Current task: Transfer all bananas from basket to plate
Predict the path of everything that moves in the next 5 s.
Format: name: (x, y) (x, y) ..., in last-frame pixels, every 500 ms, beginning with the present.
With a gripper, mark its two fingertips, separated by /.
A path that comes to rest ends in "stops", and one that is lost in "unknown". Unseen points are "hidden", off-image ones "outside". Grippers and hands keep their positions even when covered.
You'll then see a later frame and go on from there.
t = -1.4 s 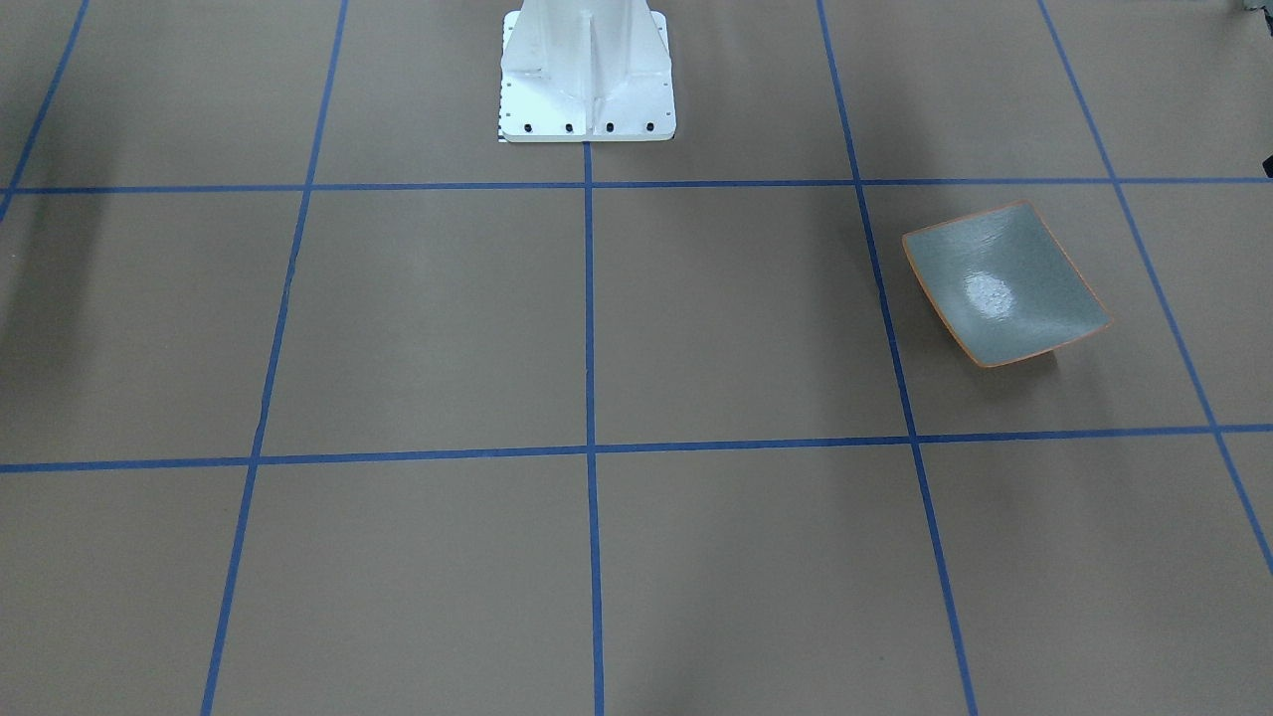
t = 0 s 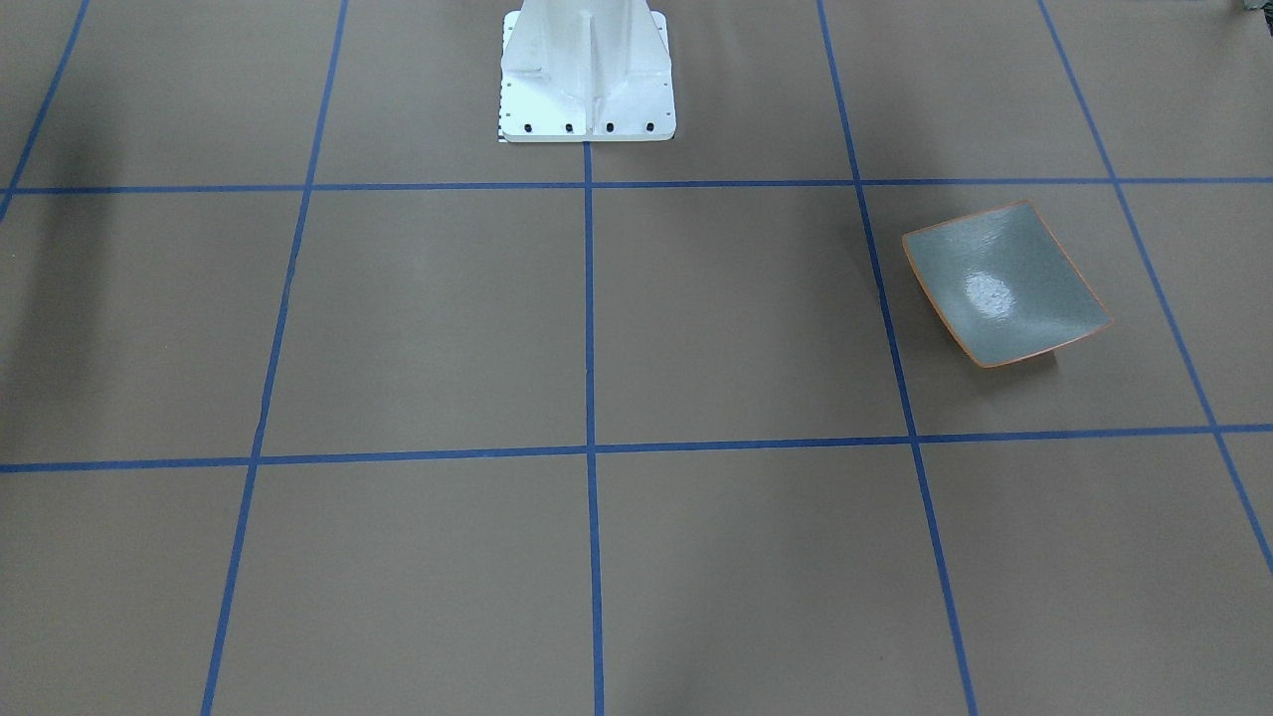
robot's right gripper: outside outside outside outside outside outside outside outside outside outside (77, 426)/(36, 431)

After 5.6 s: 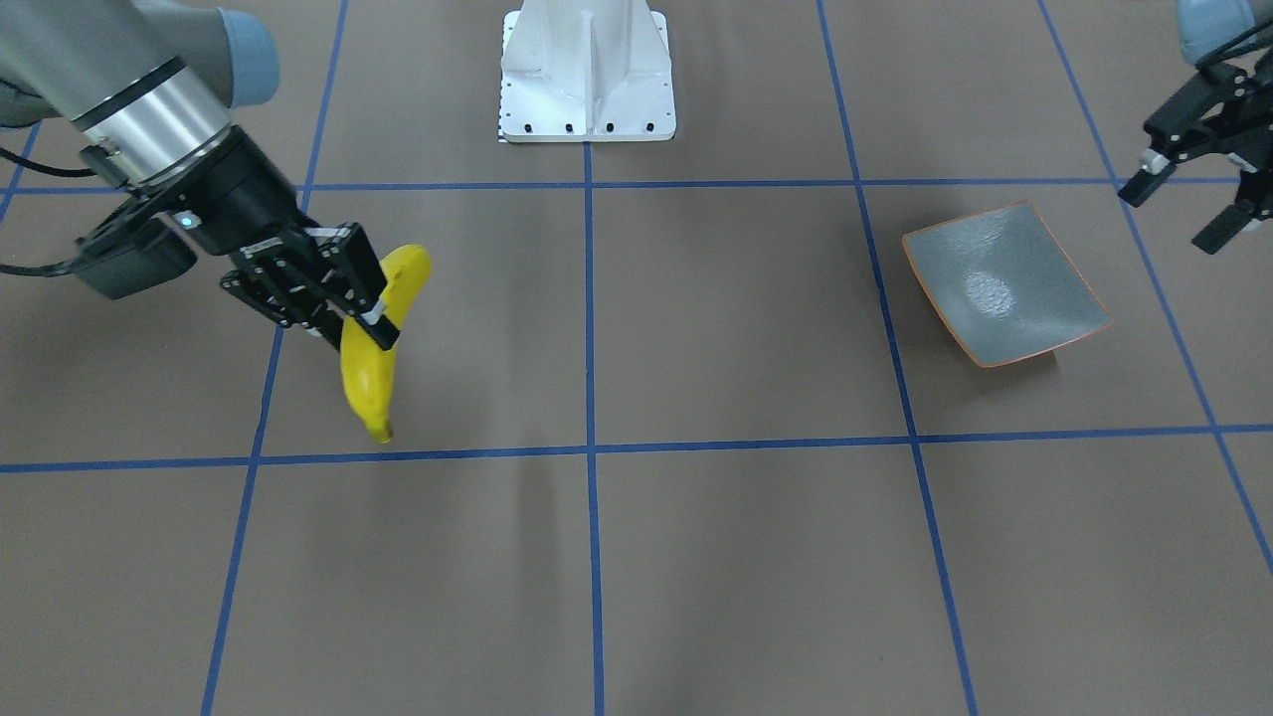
yellow banana: (374, 342) (519, 280) (572, 244) (615, 211) (657, 177) (668, 166) (674, 160) (684, 164) (736, 181) (881, 226) (946, 255)
robot's left gripper: (1199, 248)/(1128, 203) (945, 225)/(882, 161) (776, 182)/(716, 108) (728, 154)/(672, 77) (699, 138)/(647, 58) (676, 124)/(632, 53) (651, 105)/(630, 71) (654, 110)/(633, 76) (701, 134)/(680, 105) (840, 191)/(818, 171) (977, 222)/(954, 209)
robot's right gripper: (391, 347)/(357, 355) (542, 278)/(508, 290) (647, 204)/(613, 221) (678, 171)/(644, 191) (686, 160)/(653, 183) (689, 155)/(656, 178) (693, 142)/(661, 168) (693, 138)/(647, 177) (617, 192)/(547, 238) (451, 296)/(374, 321) (251, 338)/(170, 360)

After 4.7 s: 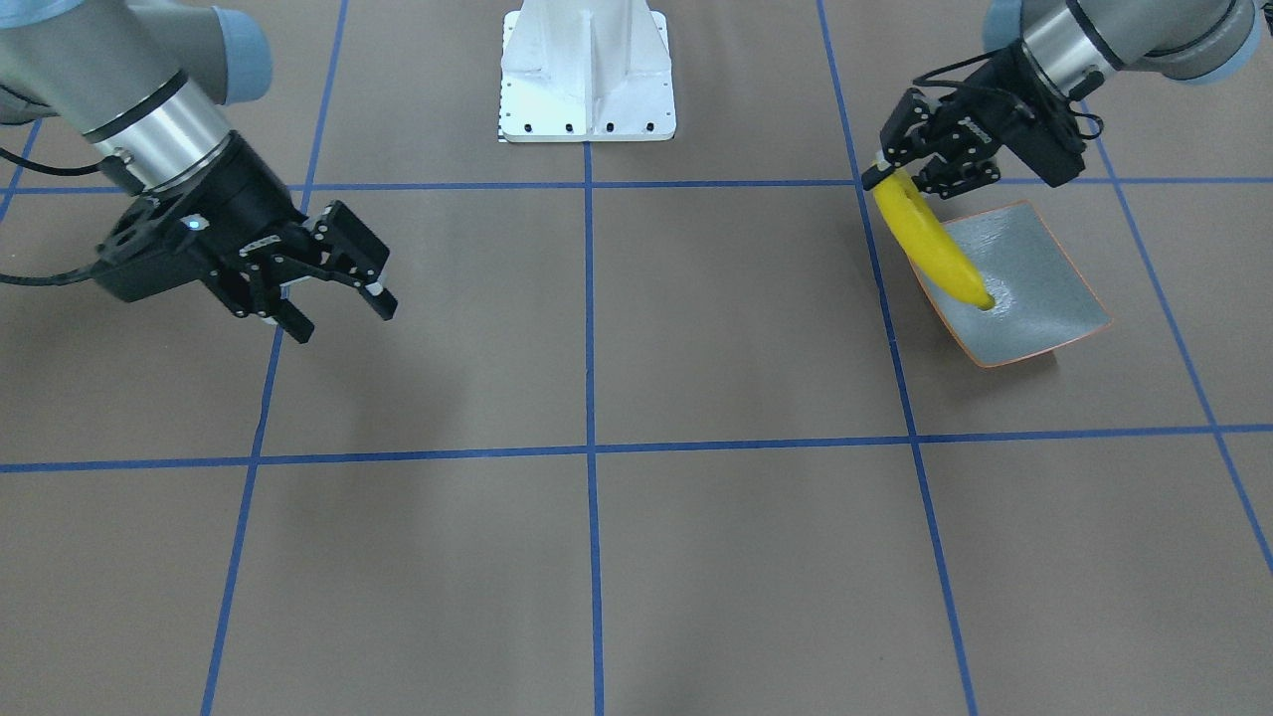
yellow banana: (929, 241) (954, 262) (979, 284) (1004, 306) (999, 295) stops
robot's left gripper: (890, 206)/(868, 189) (997, 227)/(973, 216) (1006, 253)/(982, 245) (1001, 259)/(971, 251) (1058, 243)/(1001, 218) (1089, 222)/(1031, 189) stops
robot's right gripper: (387, 318)/(309, 341) (186, 340)/(101, 364) (16, 331)/outside outside outside outside outside outside outside outside outside

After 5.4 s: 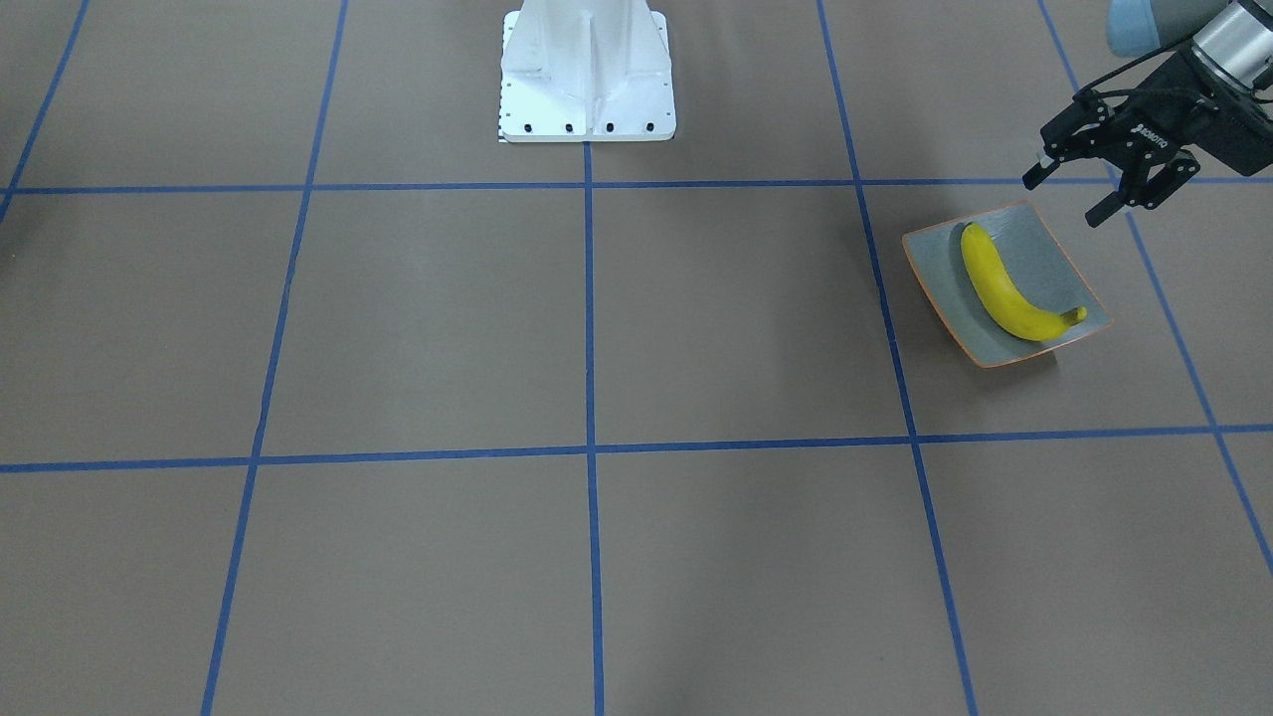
curved yellow banana: hidden hidden hidden hidden hidden (171, 376) (286, 345) (510, 285) (597, 229) (635, 196) (644, 186)
robot's left gripper: (1086, 223)/(1028, 188) (1086, 223)/(1027, 188) (1087, 223)/(1028, 188) (1084, 225)/(1026, 191) (1082, 228)/(1023, 194) (1053, 235)/(995, 199) (908, 234)/(853, 184) (799, 208)/(744, 146) (731, 193)/(675, 127) (706, 177)/(652, 107) (686, 160)/(635, 89)
robot's right gripper: outside outside outside outside outside (45, 387)/outside (324, 352)/(288, 355) (548, 282)/(512, 288) (635, 213)/(598, 224) (672, 171)/(635, 186) (677, 164)/(640, 179)

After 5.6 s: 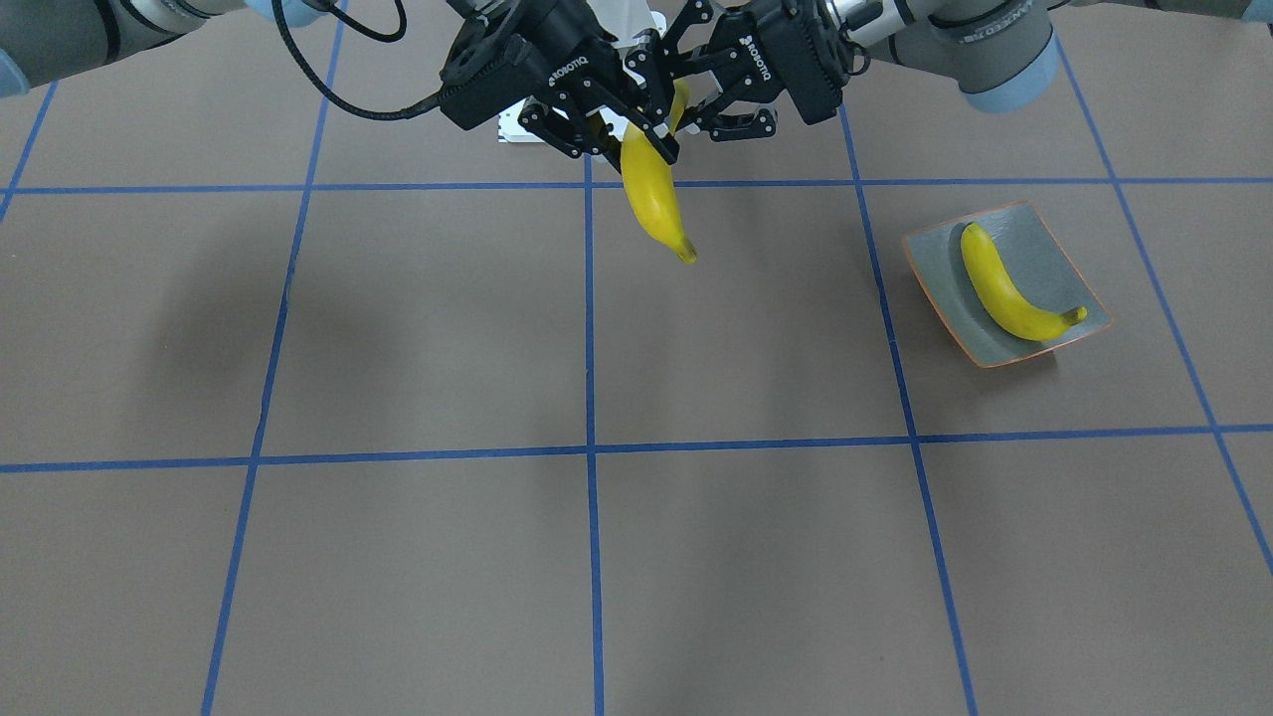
curved yellow banana: (654, 173) (738, 201) (821, 230) (911, 252) (942, 268) (972, 283) (988, 290) stops
robot's left gripper: (657, 132)/(636, 99) (664, 137)/(643, 105) (764, 184)/(743, 162) (891, 214)/(870, 202) (981, 233)/(957, 226) (997, 254)/(964, 247) (1010, 247)/(945, 228) (993, 236)/(929, 211) stops
robot's right gripper: (680, 159)/(642, 176) (698, 128)/(617, 173) (591, 222)/(512, 251) (424, 321)/(341, 334) (258, 353)/(165, 369) (66, 346)/outside outside outside outside outside outside

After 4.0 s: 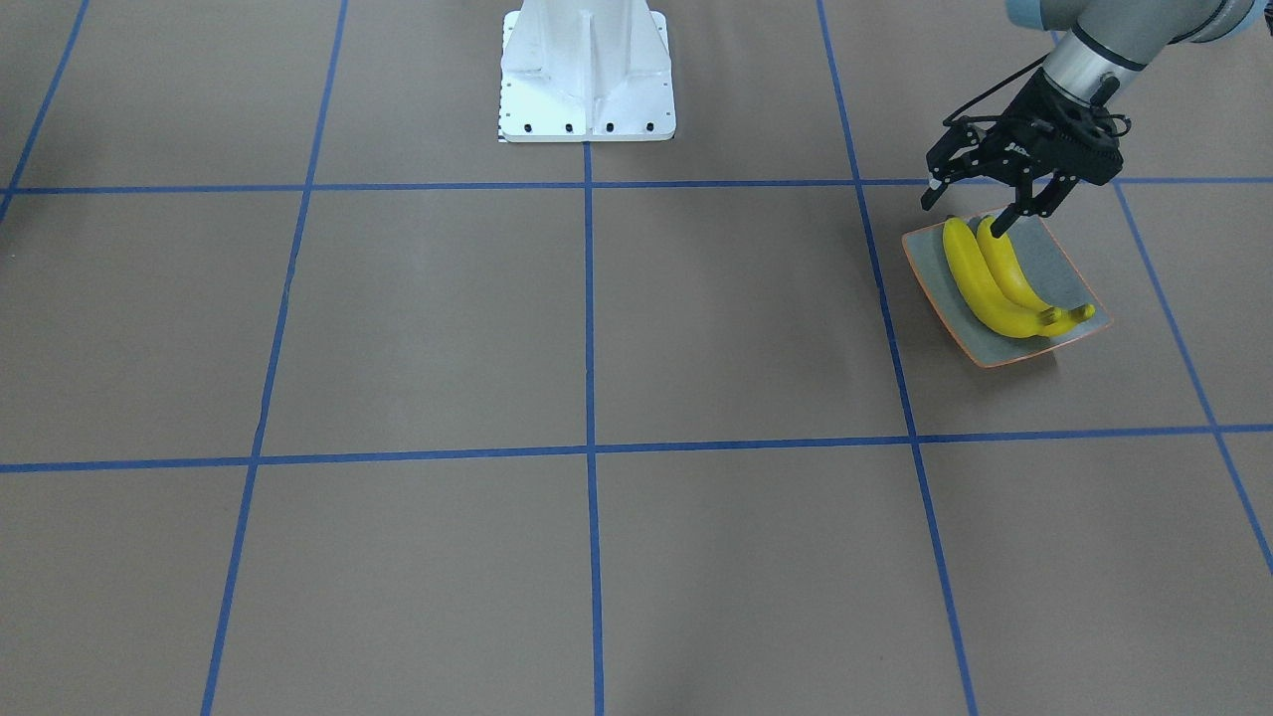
bright yellow banana: hidden hidden hidden hidden hidden hidden hidden hidden hidden (329, 320) (454, 254)
robot's left gripper: (991, 235)/(926, 209) (989, 233)/(924, 207) (988, 234)/(923, 207) (986, 230)/(922, 203) (984, 218)/(919, 186) (966, 213)/(903, 177) (903, 212)/(844, 177) (825, 211)/(767, 174) (704, 194)/(642, 149) (629, 155)/(563, 99) (611, 142)/(545, 83)
robot's right gripper: outside outside outside outside outside outside outside outside (101, 396)/(64, 401) (387, 328)/(351, 334) (492, 250)/(458, 263)

